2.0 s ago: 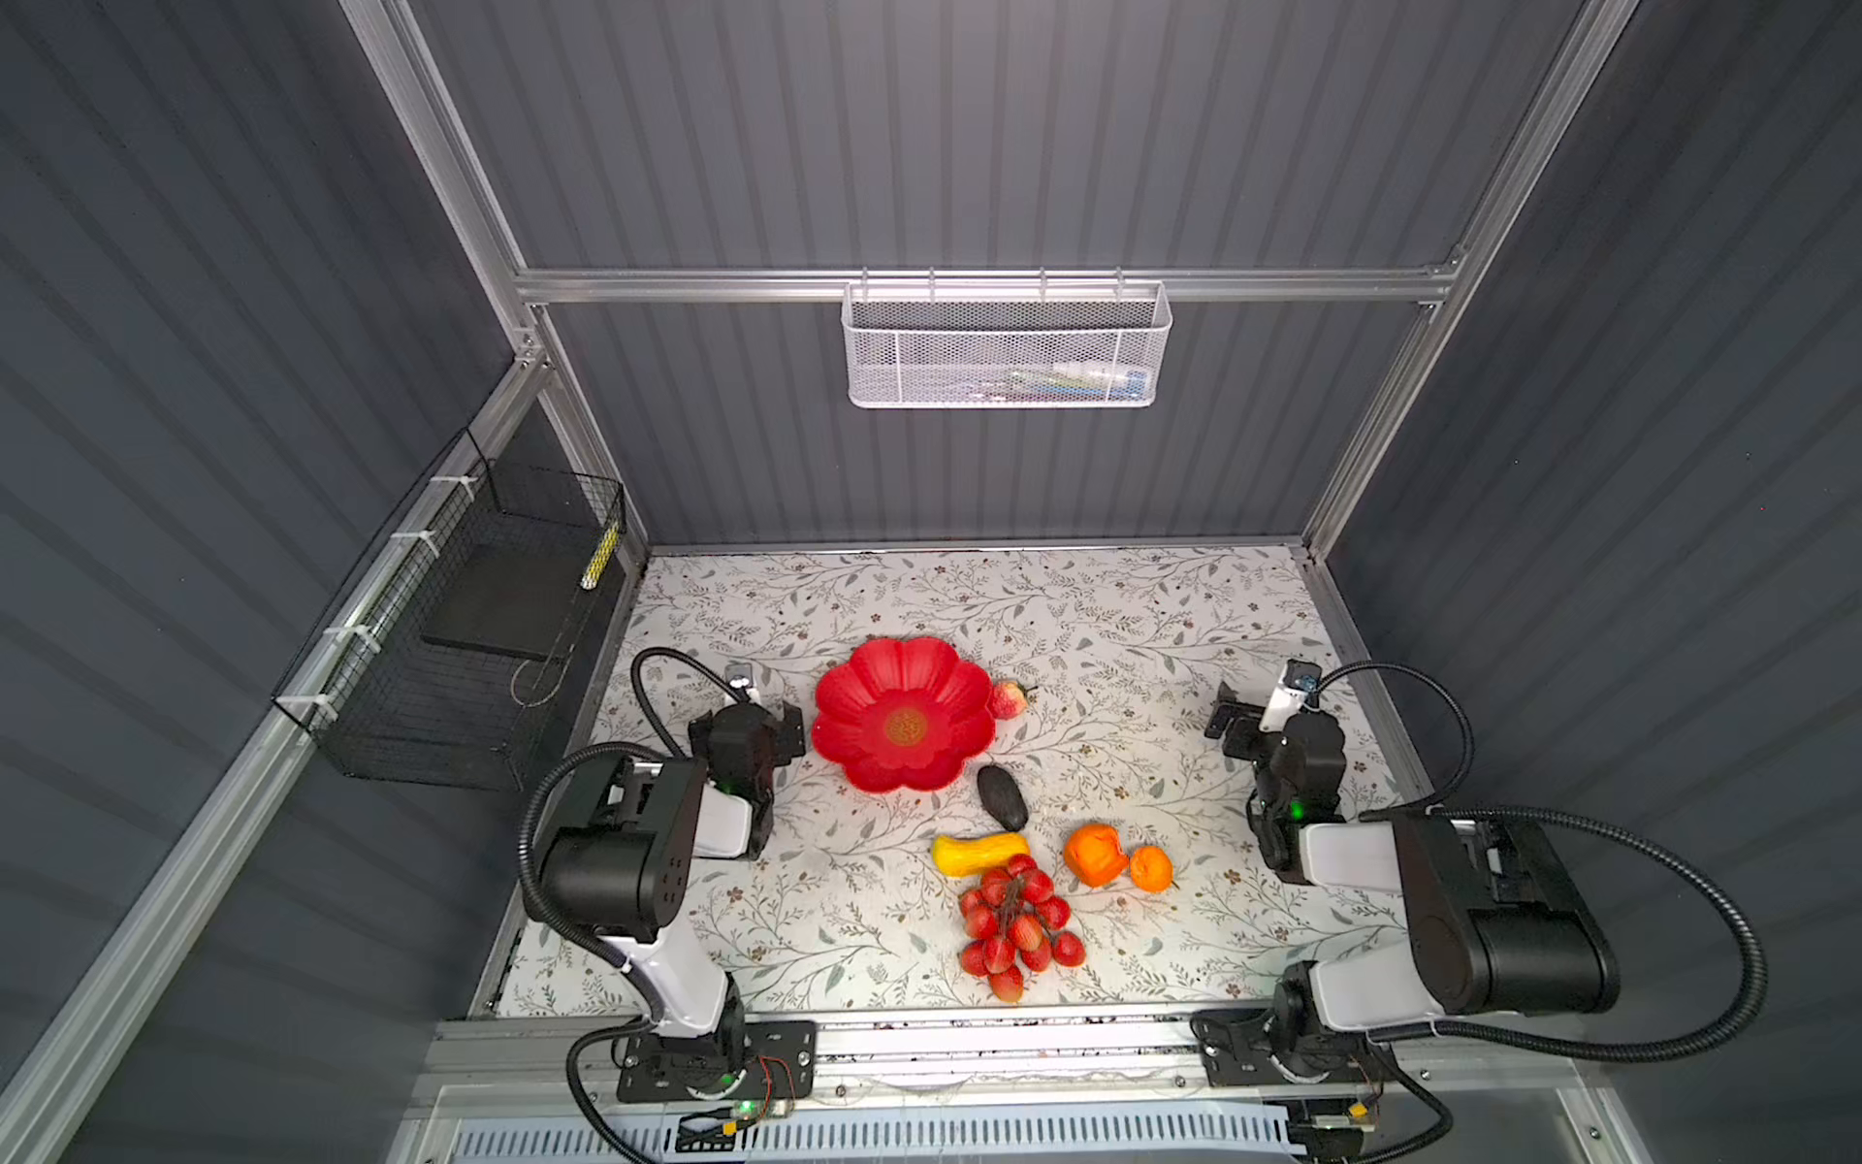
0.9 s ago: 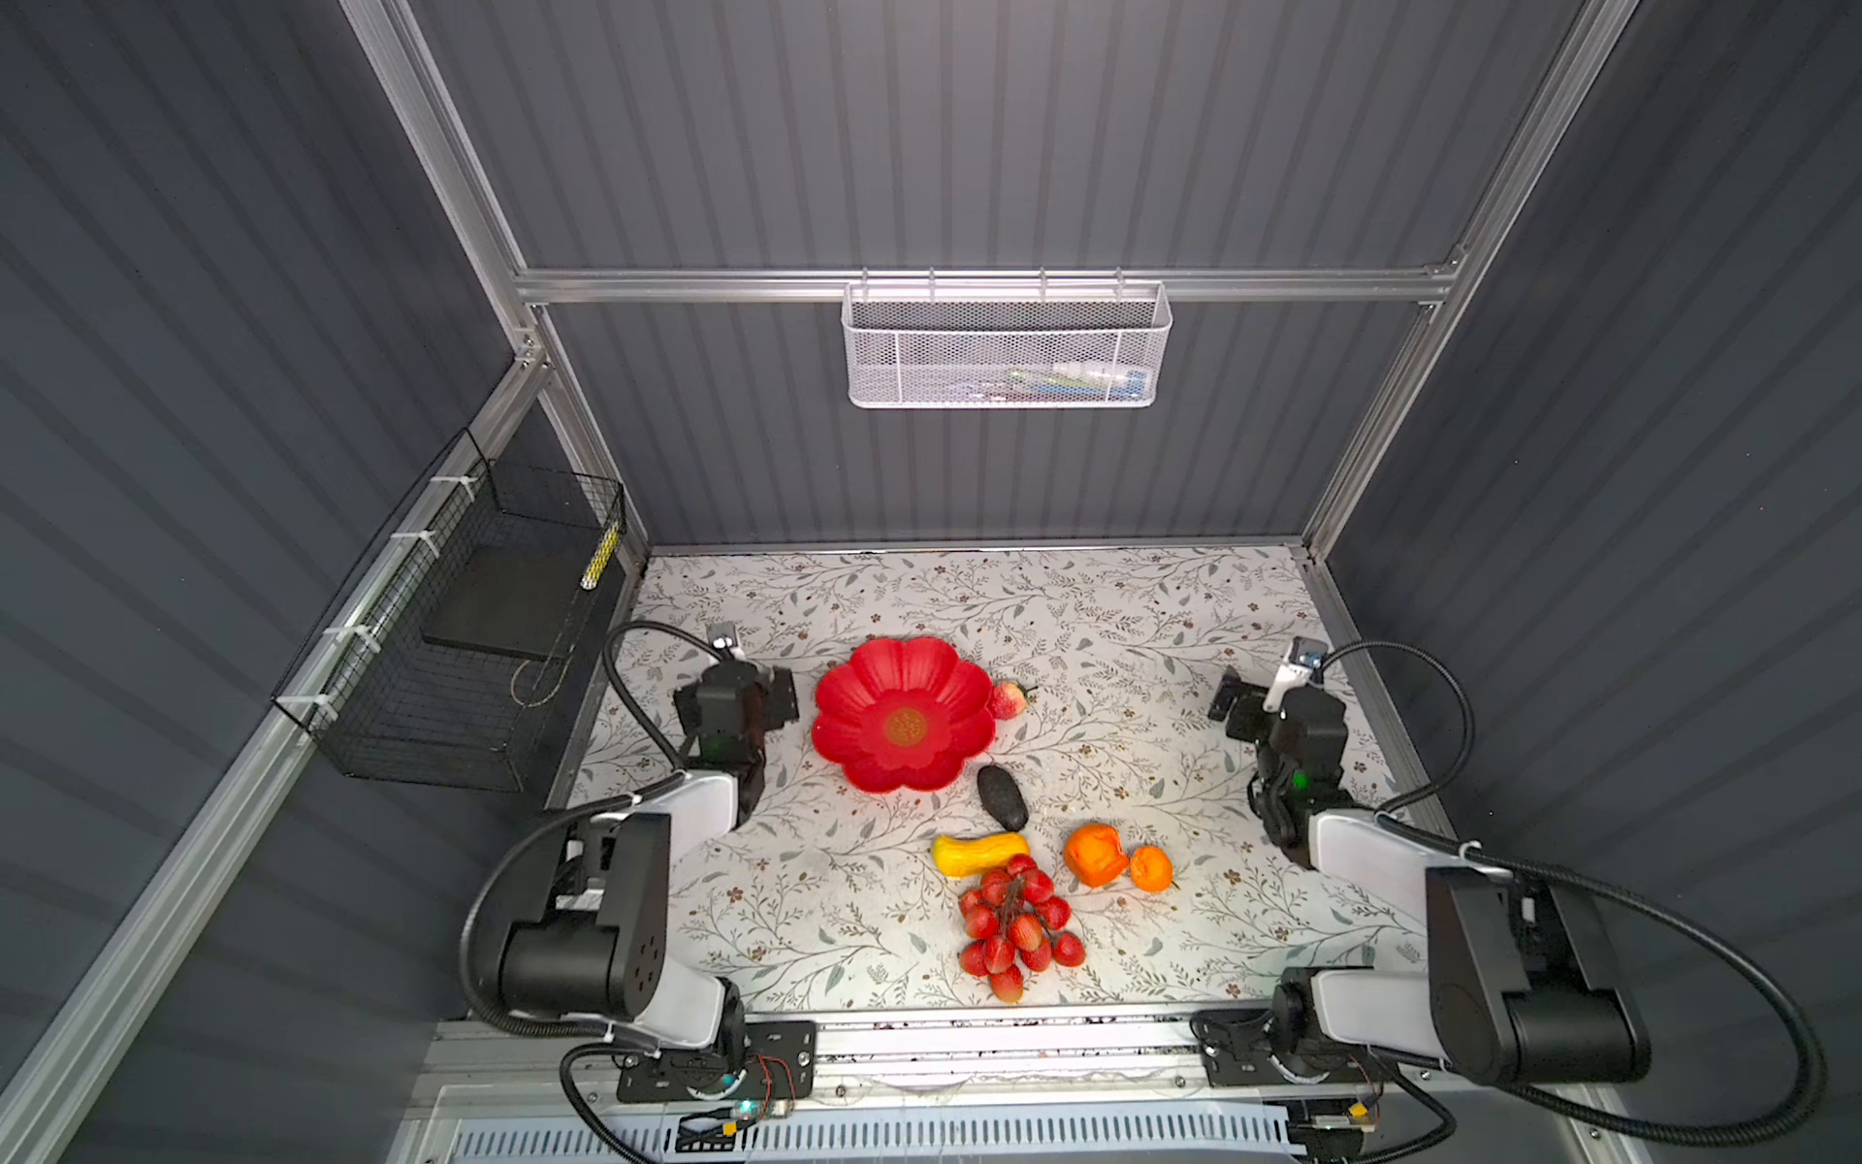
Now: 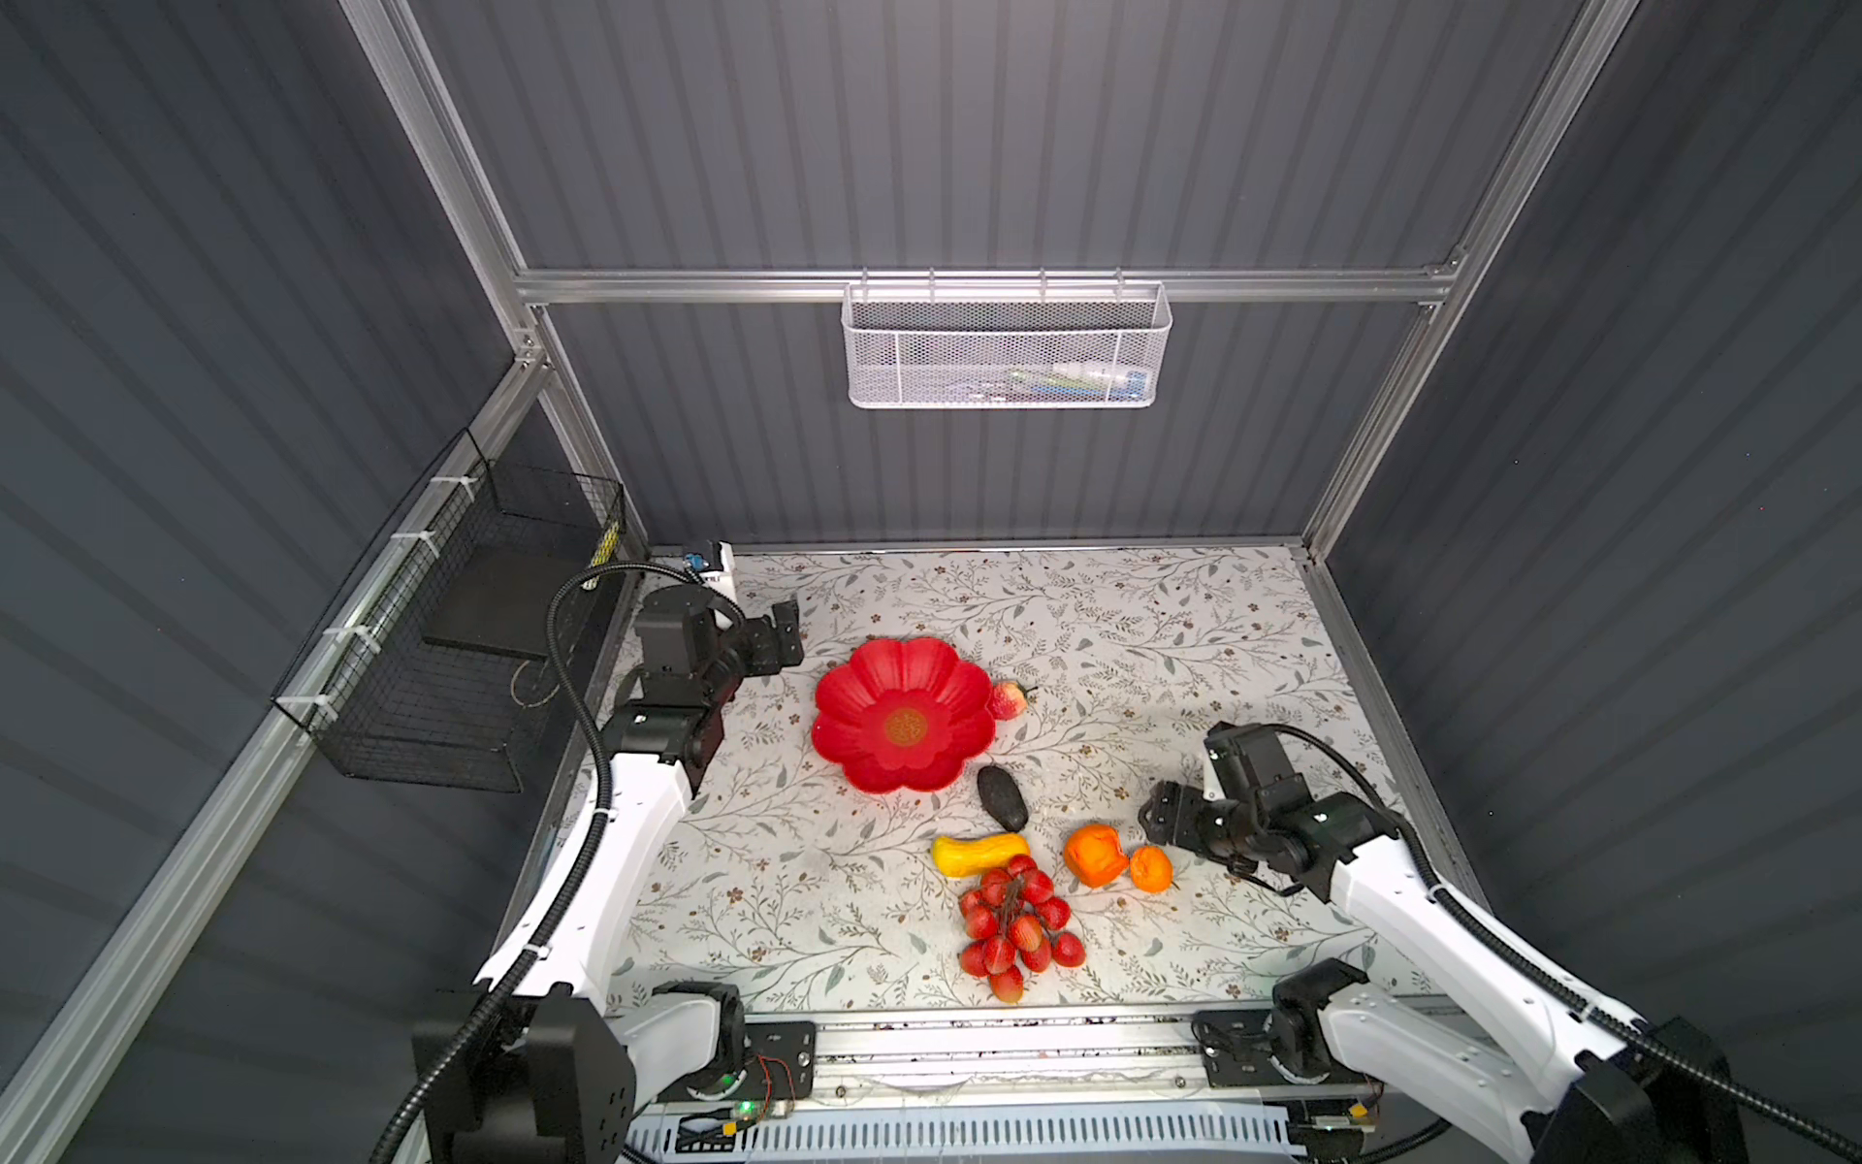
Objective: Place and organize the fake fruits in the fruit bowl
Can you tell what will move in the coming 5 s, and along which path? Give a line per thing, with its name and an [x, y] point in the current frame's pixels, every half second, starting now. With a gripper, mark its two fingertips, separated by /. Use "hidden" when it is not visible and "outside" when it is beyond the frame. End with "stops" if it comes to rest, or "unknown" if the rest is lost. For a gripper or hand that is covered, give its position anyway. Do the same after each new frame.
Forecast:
small orange: [1149, 867] [1149, 867] [1164, 838] [1045, 690] hidden hidden [928, 690] hidden [928, 690] stops
robot's left gripper: [721, 613]/[794, 606] [720, 623]/[795, 617] [719, 624]/[795, 617] [719, 624]/[795, 617] [721, 623]/[797, 618] [722, 623]/[798, 617] [770, 628]/[832, 635] [937, 736]/[971, 781] [973, 811]/[992, 854] stops
robot's right gripper: [1139, 807]/[1192, 825] [1129, 853]/[1166, 872] [1150, 823]/[1172, 833] [1026, 684]/[1048, 683] [926, 679]/[946, 673] [910, 698]/[943, 685] [973, 604]/[1034, 596] [1091, 636]/[1154, 644] [1114, 635]/[1177, 648] stops

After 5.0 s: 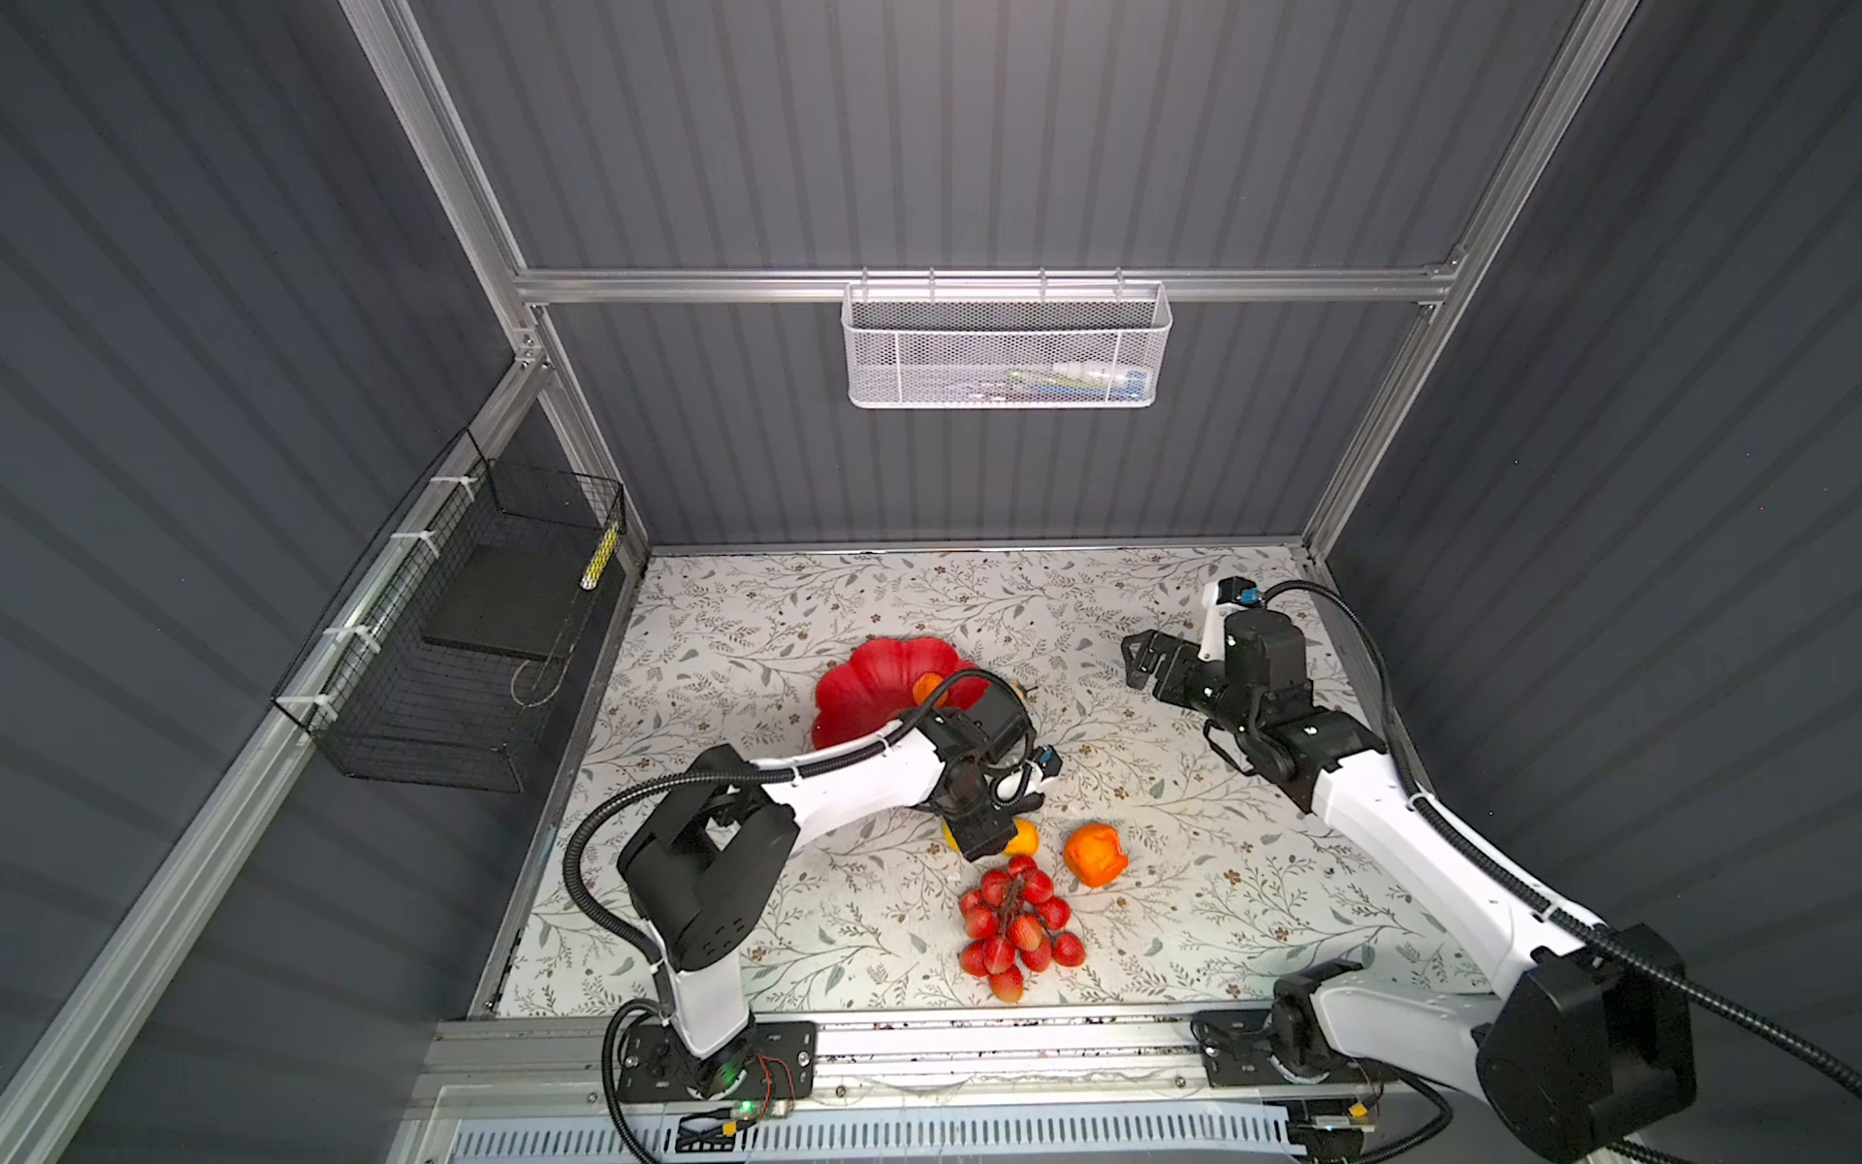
yellow squash: [989, 838] [977, 804] [955, 727] [942, 706] [932, 719] [930, 725] [931, 725] [931, 725] [931, 725] [928, 725] [911, 716]
large orange: [1094, 853] [1094, 853] [1094, 853] [1094, 853] [1094, 853] [1094, 853] [1094, 855] [1083, 831] [1030, 707] hidden [943, 730]
robot's left gripper: [979, 815]/[998, 851] [980, 827]/[990, 846] [965, 729]/[979, 749] [942, 705]/[956, 720] [930, 713]/[948, 730] [907, 656]/[952, 691] [747, 586]/[832, 599] [742, 607]/[825, 616] stops
robot's right gripper: [1125, 640]/[1185, 655] [1127, 638]/[1187, 655] [1129, 637]/[1188, 654] [1129, 647]/[1188, 664] [1130, 662]/[1189, 680] [1085, 760]/[1145, 772] [1062, 832]/[1123, 842] [1068, 837]/[1106, 844] [1007, 700]/[1047, 694] [940, 707]/[976, 692] [927, 698]/[981, 675]

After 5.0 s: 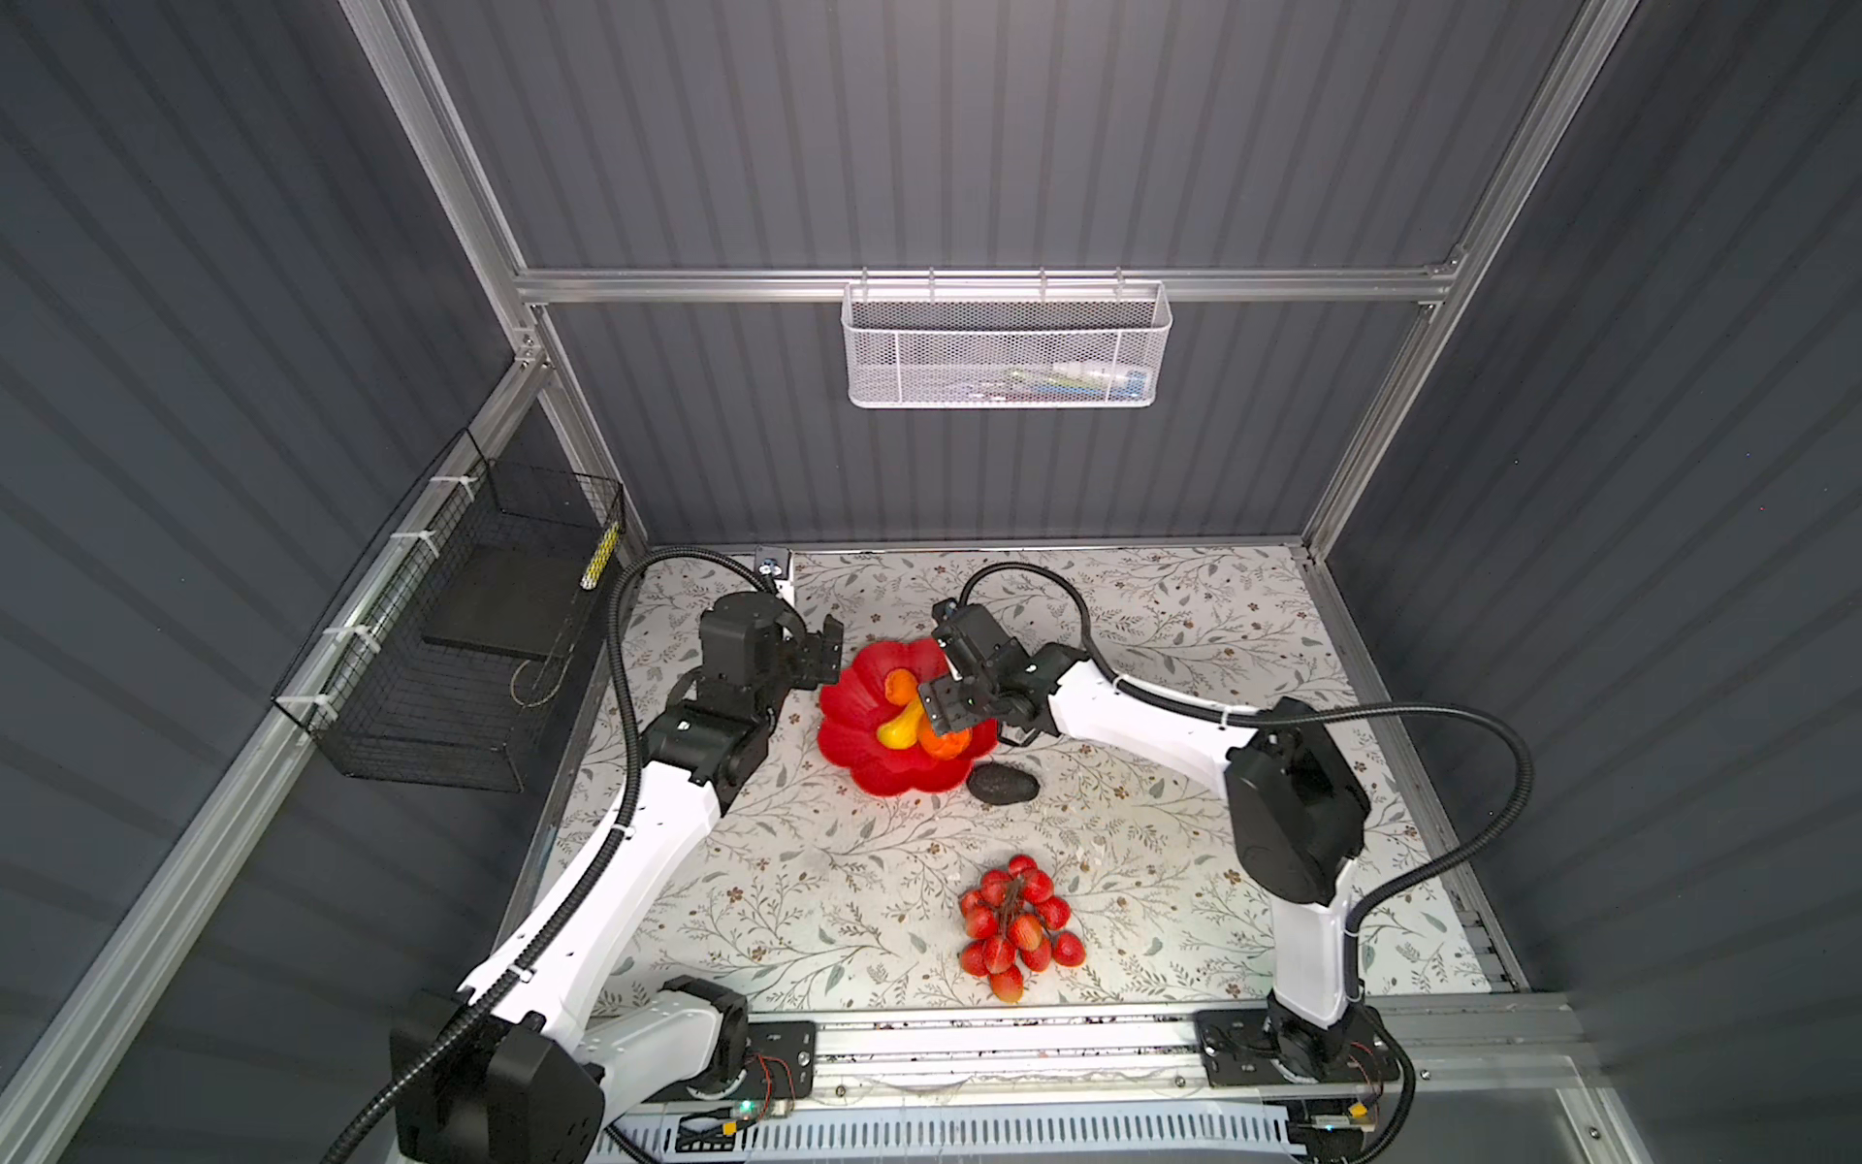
dark avocado: [1001, 783] [1001, 783] [1001, 783] [1001, 783] [1001, 783] [1021, 760] [975, 634] [972, 643] [963, 669] [949, 698] [951, 698]
robot's left gripper: [743, 611]/[826, 620] [870, 643]/[923, 676] [1016, 726]/[1032, 775] [1019, 758]/[1028, 803] [1016, 770]/[1023, 798] [1034, 738]/[1045, 767] [977, 615]/[1002, 631] [969, 632]/[994, 638] [956, 654]/[982, 657] [935, 652]/[976, 656] [847, 582]/[920, 589]
robot's right gripper: [927, 698]/[981, 675] [1076, 634]/[1137, 642] [1137, 652]/[1196, 667] [1149, 659]/[1205, 676] [1153, 658]/[1208, 676] [1157, 658]/[1211, 679] [1156, 659]/[1208, 680] [1155, 663]/[1207, 684] [1149, 667]/[1201, 689] [1131, 669]/[1177, 692] [1040, 668]/[1080, 689]

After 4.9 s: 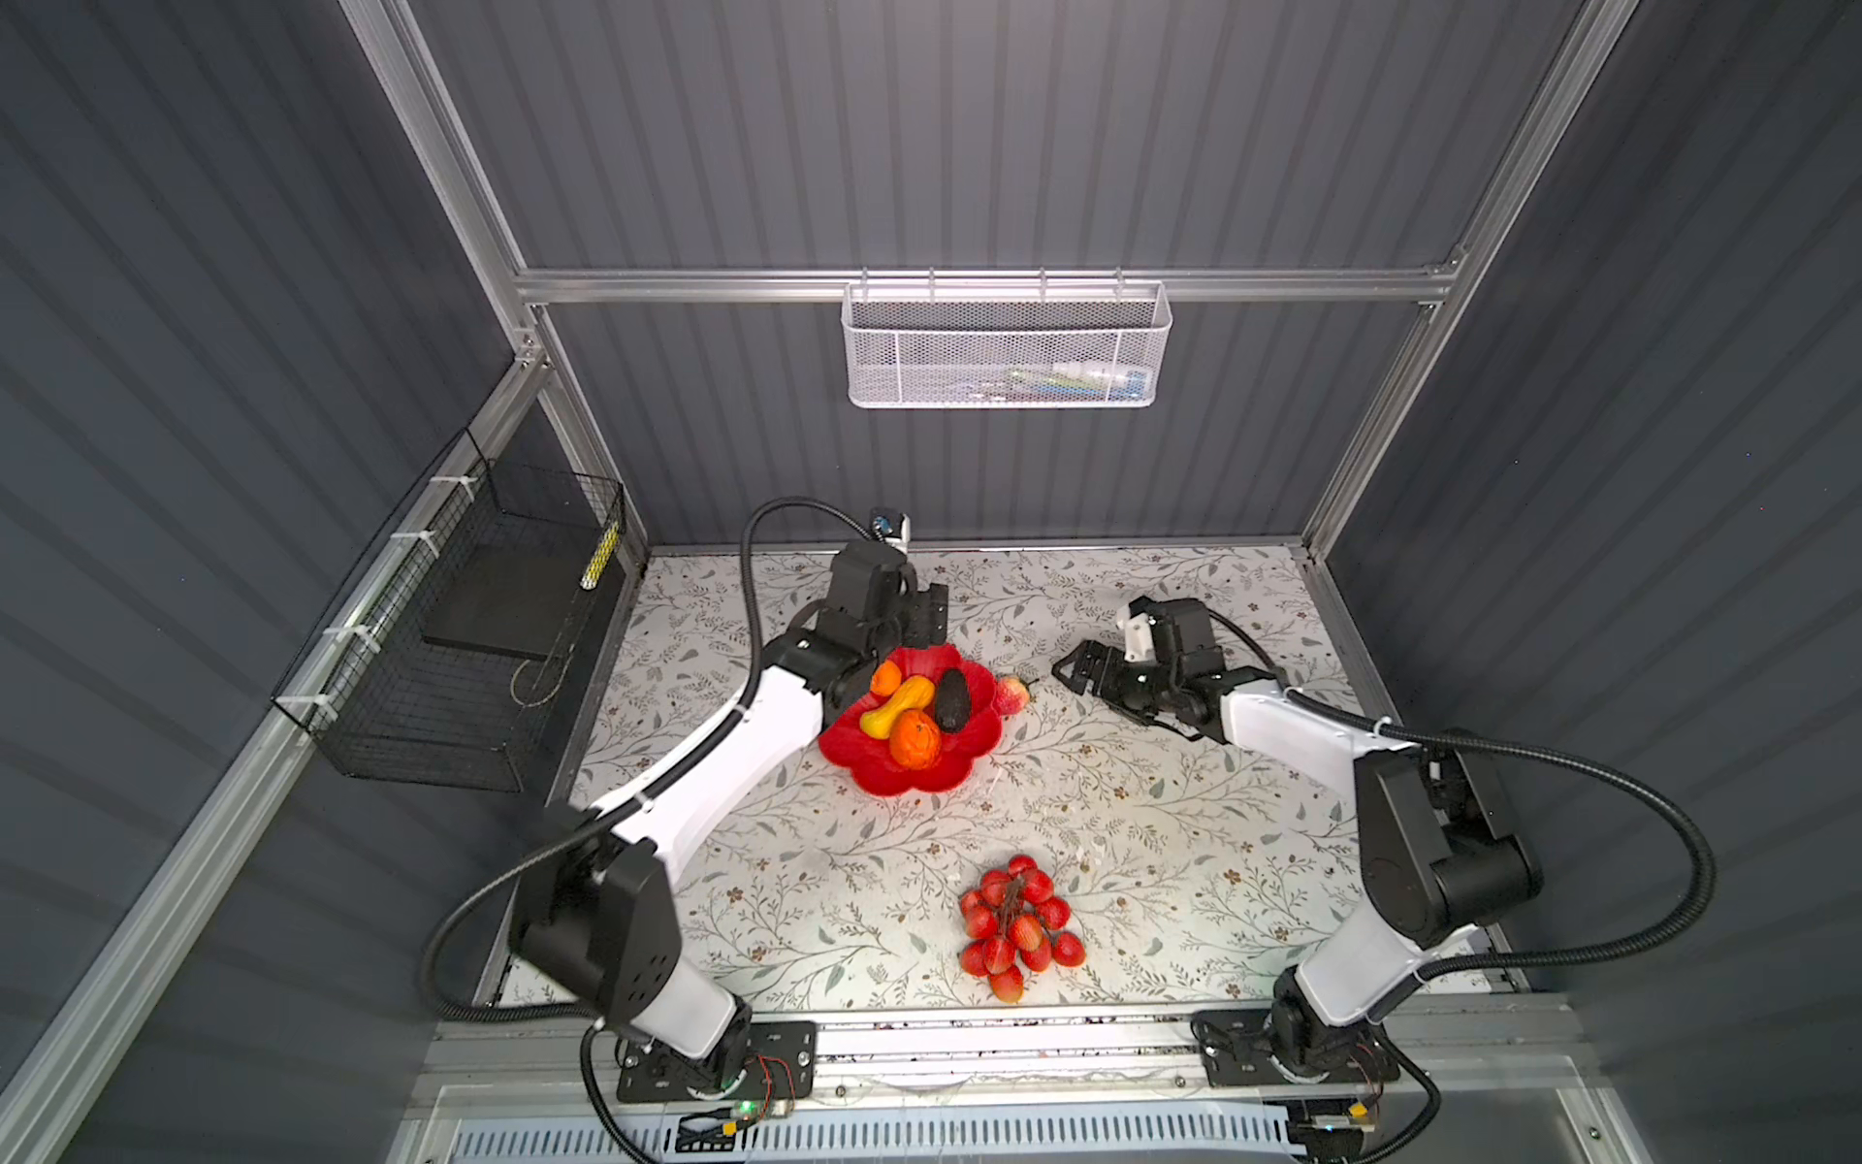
red-yellow apple: [1010, 695] [1010, 695] [1010, 695] [1012, 695] [1027, 688] [992, 672] [974, 719] stops
robot's left gripper: [875, 585]/[940, 592] [770, 622]/[854, 629] [757, 624]/[842, 632] [749, 624]/[833, 634] [746, 624]/[830, 634] [752, 625]/[836, 636] [765, 625]/[848, 640] [881, 660]/[929, 692] [988, 801]/[1021, 851] [1017, 848]/[1042, 883] [1036, 848]/[1039, 851]
robot's right gripper: [1056, 666]/[1097, 686] [1018, 669]/[1052, 692] [1004, 676]/[1033, 698] [1005, 671]/[1026, 688] [1023, 667]/[1038, 678] [975, 652]/[995, 652] [953, 712]/[979, 706] [981, 660]/[1031, 661] [1067, 649]/[1117, 664] stops

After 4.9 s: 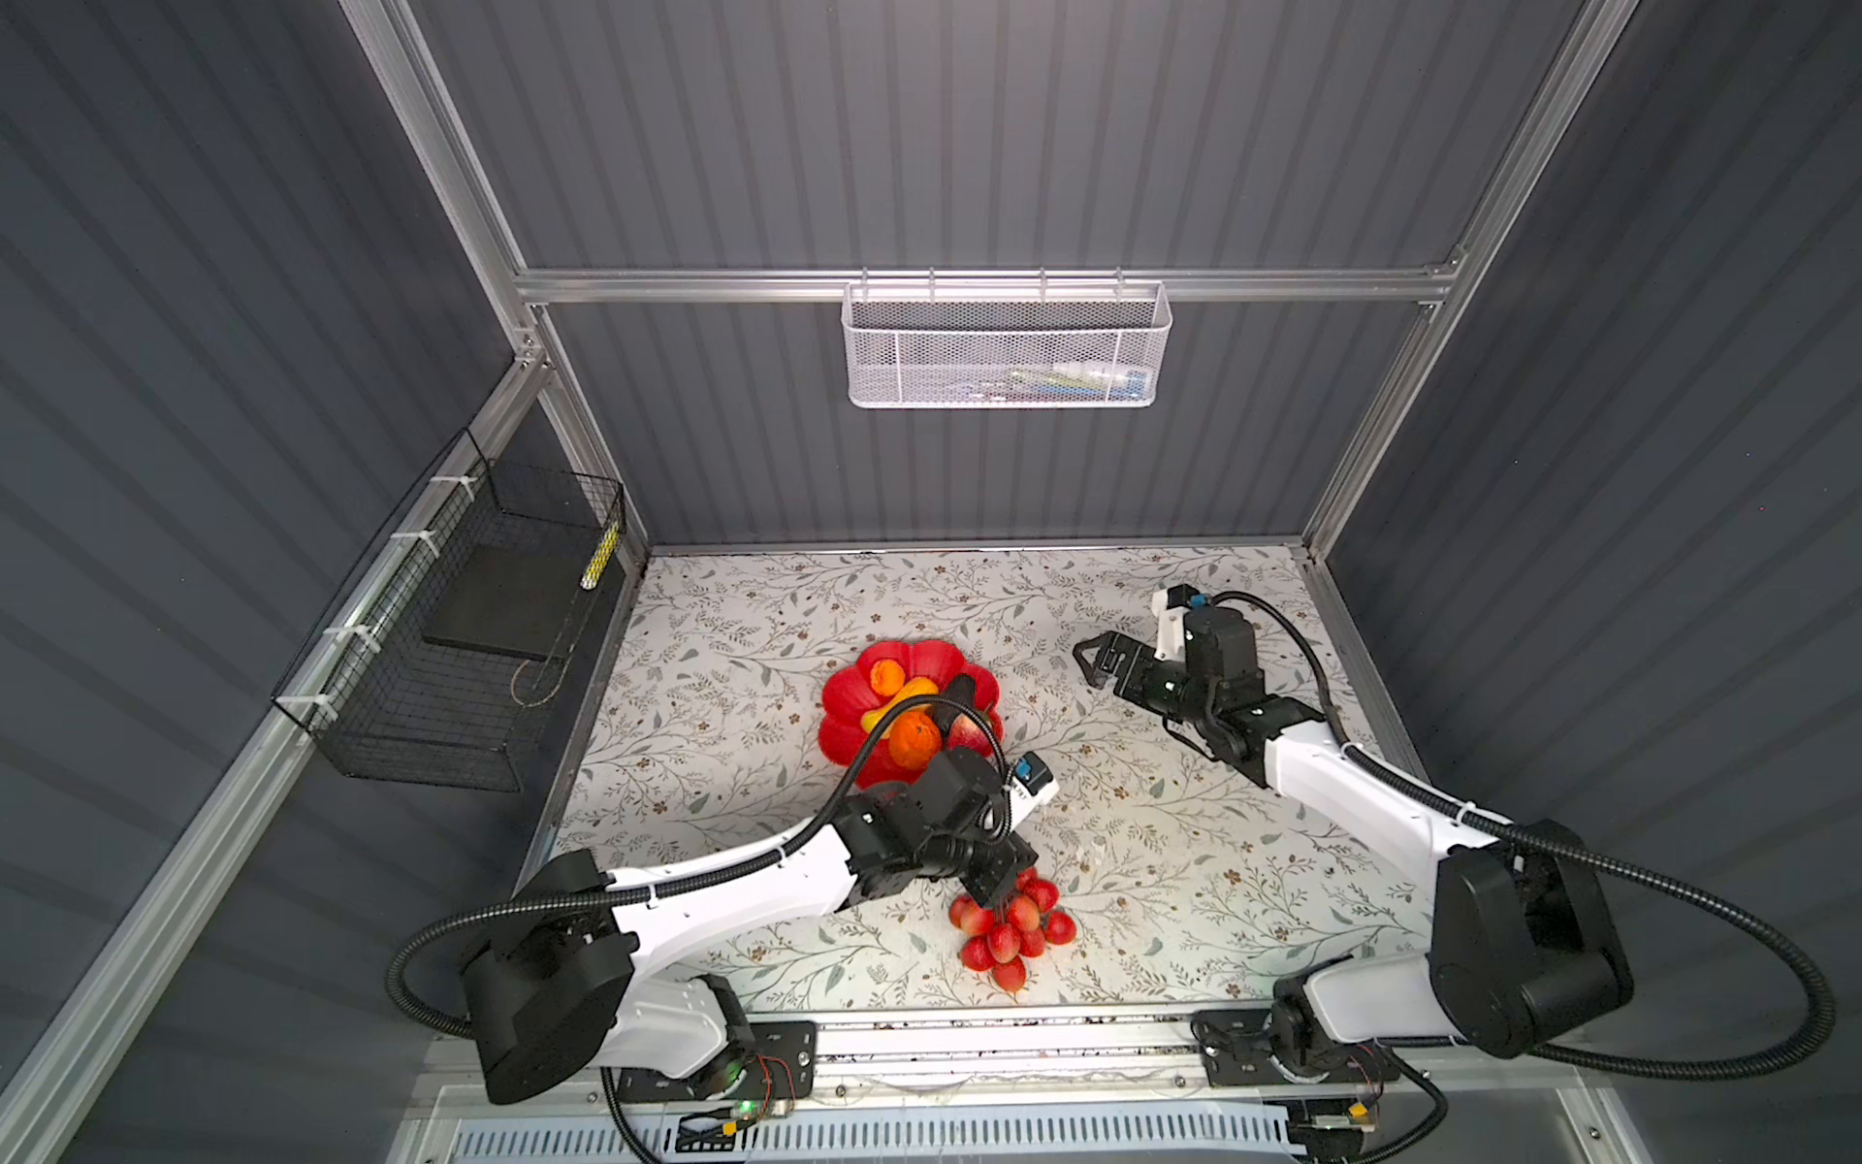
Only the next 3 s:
bunch of red berries: [1010, 920] [1024, 806] [966, 672] [933, 683] [912, 690] stops
robot's left gripper: [1032, 857]/[1033, 859] [1026, 738]/[1029, 741] [944, 616]/[948, 617] [894, 641]/[917, 640] [793, 614]/[867, 613] [708, 741]/[781, 731] [716, 725]/[785, 717]
robot's right gripper: [1077, 648]/[1125, 666] [1087, 643]/[1133, 664] [1111, 636]/[1157, 658] [1117, 638]/[1163, 662] [1187, 627]/[1252, 645] [1233, 702]/[1304, 718] [1227, 681]/[1298, 693]

